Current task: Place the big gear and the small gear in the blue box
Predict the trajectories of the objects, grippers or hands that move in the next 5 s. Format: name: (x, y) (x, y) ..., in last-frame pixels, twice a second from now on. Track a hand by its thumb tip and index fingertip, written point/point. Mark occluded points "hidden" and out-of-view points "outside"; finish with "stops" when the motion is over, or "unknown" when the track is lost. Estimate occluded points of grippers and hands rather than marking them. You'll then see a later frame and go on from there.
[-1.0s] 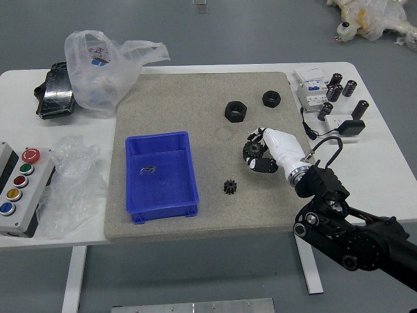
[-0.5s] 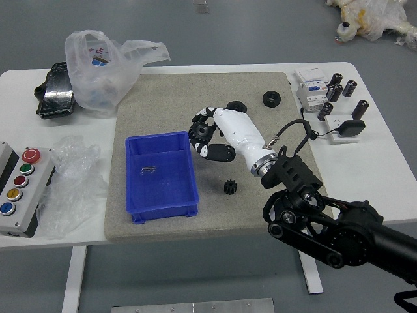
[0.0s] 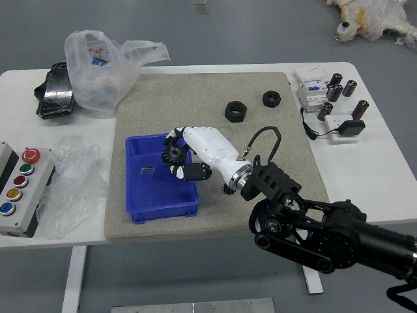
big black gear: (174, 154) (174, 167) (172, 168) (165, 170) (139, 181) stops
white and black robot hand: (168, 165)/(165, 143) (169, 178)/(164, 156) (167, 179)/(162, 157) (167, 178)/(161, 156) (177, 174)/(167, 149) (221, 169)/(216, 145) (231, 181)/(228, 158) (225, 192)/(222, 171) (225, 195)/(225, 168) (217, 203)/(217, 172) (223, 193)/(221, 181)

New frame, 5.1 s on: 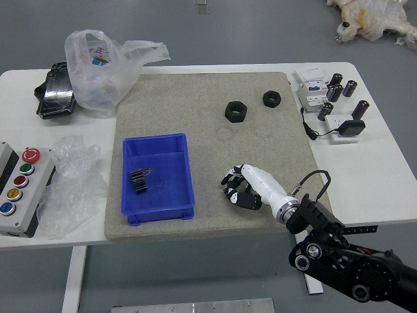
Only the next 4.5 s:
small black gear: (231, 188) (229, 174) (223, 156) (170, 148) (180, 203) (176, 205) stops
white and black robot hand: (225, 191)/(222, 183) (223, 180)/(219, 171) (217, 163)/(212, 154) (164, 157)/(159, 149) (150, 162)/(141, 158) (167, 131)/(158, 116) (220, 100)/(218, 82) (271, 112)/(273, 97) (289, 107)/(289, 93) (284, 108)/(285, 98)

